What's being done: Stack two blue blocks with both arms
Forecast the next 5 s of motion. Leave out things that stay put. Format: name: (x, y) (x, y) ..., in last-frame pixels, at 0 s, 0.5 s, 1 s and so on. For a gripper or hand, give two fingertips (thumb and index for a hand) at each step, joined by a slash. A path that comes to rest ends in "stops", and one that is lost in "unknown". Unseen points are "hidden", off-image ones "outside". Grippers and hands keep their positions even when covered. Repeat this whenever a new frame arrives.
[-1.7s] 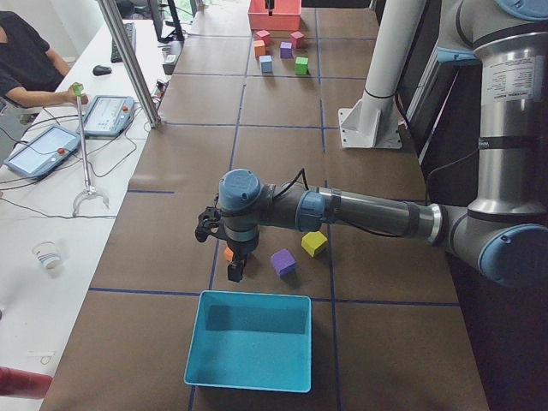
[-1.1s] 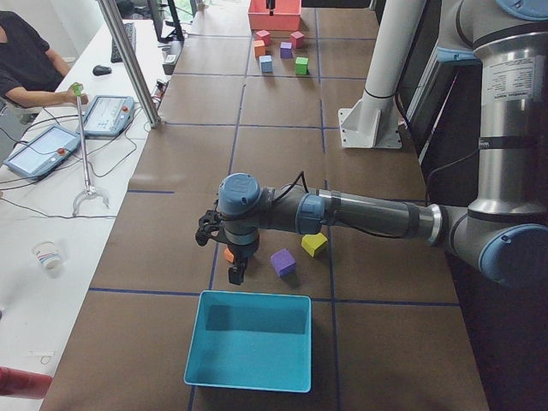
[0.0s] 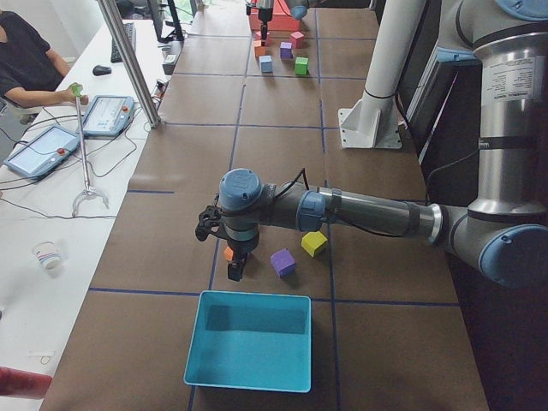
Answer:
light blue block: (265, 63) (266, 64) (266, 64) (267, 65) (266, 71) (262, 86) (258, 102) (258, 113) (260, 117) (262, 121) (262, 122)
hand on the right: (82, 92)/(88, 100) (92, 75)/(101, 80) (100, 63)/(110, 66) (100, 64)/(110, 67) (101, 66)/(111, 68) (102, 67)/(111, 70) stops
robot's left gripper: (239, 277)/(250, 248) (239, 277)/(250, 248) (239, 275)/(250, 246) (238, 272)/(249, 244) (238, 270)/(249, 241) (238, 268)/(250, 240) (242, 268)/(254, 239) (242, 266)/(254, 238) (243, 265)/(254, 237) (243, 265)/(254, 237) (241, 261)/(253, 233)
robot's right gripper: (263, 46)/(262, 40) (262, 63)/(261, 55) (264, 68)/(262, 60) (264, 69)/(262, 62) (262, 69)/(261, 64) (251, 78)/(250, 73) (250, 104)/(250, 99) (255, 119)/(255, 113) (257, 124)/(257, 118) (258, 126)/(258, 119) (253, 119)/(251, 108)

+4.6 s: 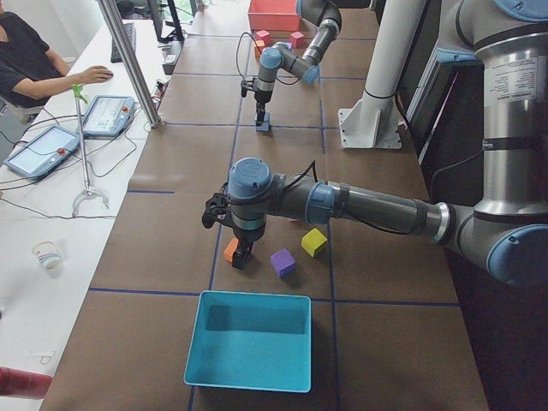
light blue block: hidden hidden hidden (248, 211) (248, 211) (249, 211) (249, 200) (248, 172) (248, 143) (257, 116) (259, 109)
hand on the right: (103, 70)/(113, 74) (103, 70)/(113, 74) (103, 70)/(112, 74) (103, 70)/(112, 73) (103, 69)/(112, 73) (103, 69)/(112, 73) (102, 69)/(112, 73) (101, 68)/(111, 72) (99, 68)/(110, 72) (95, 67)/(103, 70) (88, 66)/(95, 69)
robot's left gripper: (243, 265)/(254, 237) (240, 254)/(252, 228) (236, 226)/(249, 206) (235, 211)/(250, 195) (237, 214)/(252, 198) (240, 216)/(254, 200) (244, 219)/(256, 205) (245, 204)/(251, 195) (247, 153)/(249, 142) (258, 120)/(260, 111) (260, 112)/(261, 104)
robot's right gripper: (258, 127)/(257, 117) (250, 108)/(248, 98) (247, 66)/(248, 60) (252, 54)/(253, 48) (254, 54)/(255, 48) stops

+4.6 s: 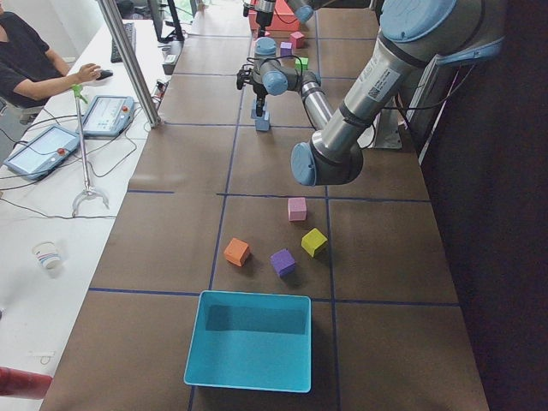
hand on the right: (93, 67)/(101, 69) (86, 66)/(92, 68) (79, 65)/(84, 68) (88, 70)/(94, 73) (94, 73)/(102, 76) (95, 73)/(104, 75) (96, 72)/(105, 74) (97, 70)/(106, 73) (101, 69)/(111, 72) stops

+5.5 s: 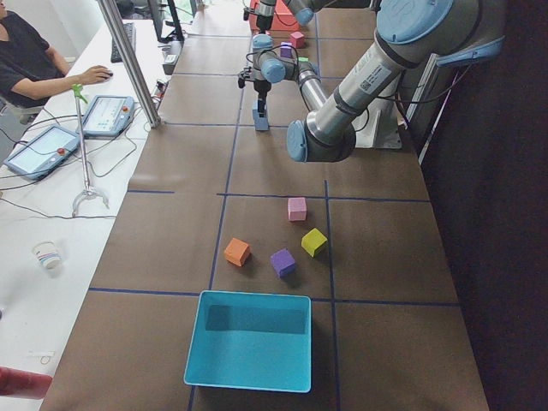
robot's left gripper: (262, 117)/(264, 107) (260, 112)/(262, 100) (248, 98)/(251, 84) (238, 122)/(244, 107) (222, 169)/(234, 152) (209, 212)/(224, 191) (210, 270)/(225, 243) (218, 284)/(228, 253) (223, 289)/(233, 259) stops
robot's right gripper: (258, 57)/(259, 50) (258, 57)/(259, 50) (258, 57)/(258, 49) (258, 44)/(258, 37) (267, 23)/(264, 16) (274, 15)/(271, 8) (277, 12)/(274, 6) (278, 10)/(275, 4) stops

